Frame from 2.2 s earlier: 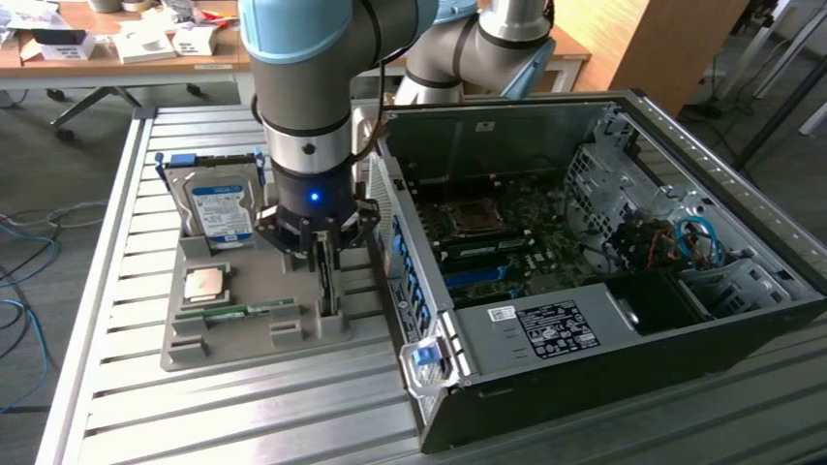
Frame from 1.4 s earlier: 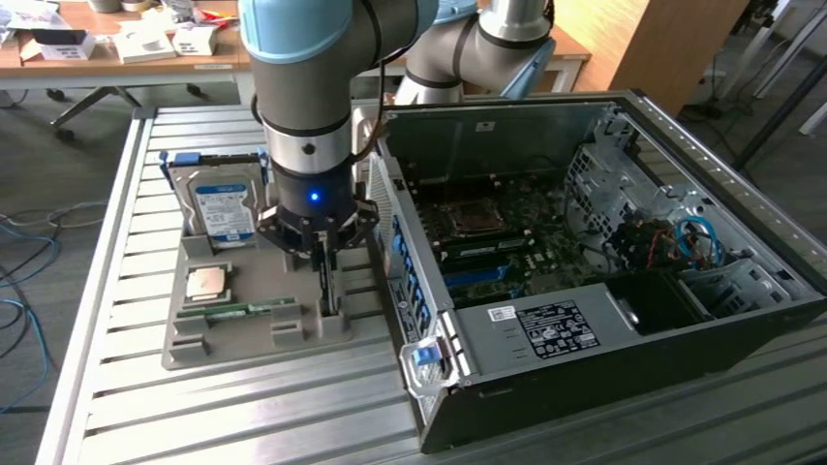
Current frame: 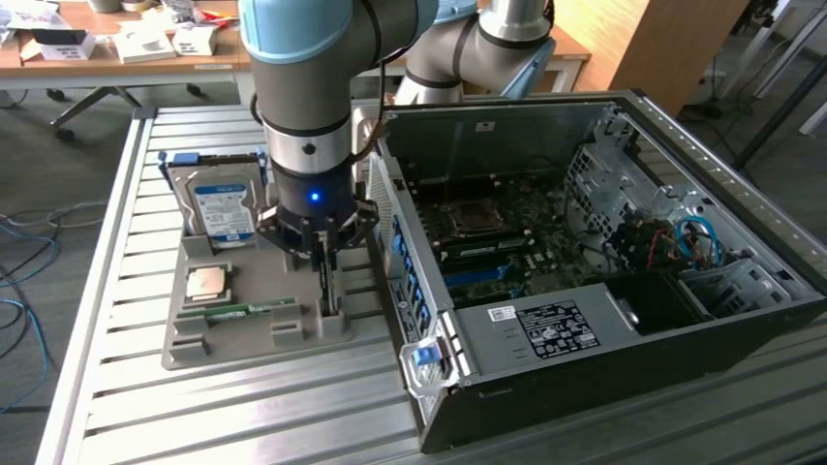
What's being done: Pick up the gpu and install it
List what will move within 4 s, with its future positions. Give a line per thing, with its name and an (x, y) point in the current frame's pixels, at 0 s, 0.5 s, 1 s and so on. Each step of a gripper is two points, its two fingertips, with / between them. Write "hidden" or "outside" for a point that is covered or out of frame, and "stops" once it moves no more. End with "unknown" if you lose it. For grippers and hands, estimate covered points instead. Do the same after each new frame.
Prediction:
graphics card: (326, 262) (326, 262) (326, 262) (326, 262) (326, 262) (325, 255) (324, 248) (323, 242) (322, 230)
gripper: (333, 264)/(320, 266) (333, 264)/(320, 266) (333, 264)/(320, 266) (333, 264)/(320, 266) (333, 264)/(320, 265) (333, 260)/(319, 261) (332, 254)/(319, 255) (332, 246)/(318, 247) (331, 236)/(317, 238)

